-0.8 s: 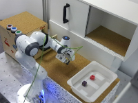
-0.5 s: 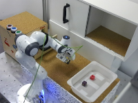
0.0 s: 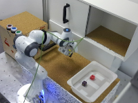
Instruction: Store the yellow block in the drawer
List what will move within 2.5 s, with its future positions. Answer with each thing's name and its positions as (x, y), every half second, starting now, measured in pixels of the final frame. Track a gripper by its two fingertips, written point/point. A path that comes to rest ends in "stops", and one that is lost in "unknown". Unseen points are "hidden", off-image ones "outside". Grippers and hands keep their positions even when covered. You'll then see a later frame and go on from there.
yellow block: (70, 52) hidden hidden (51, 33) hidden hidden
gripper: (71, 51)/(69, 50) (68, 39)/(66, 38) (60, 32)/(57, 32) (50, 31)/(47, 31) (43, 33)/(41, 34) (41, 35)/(39, 36)

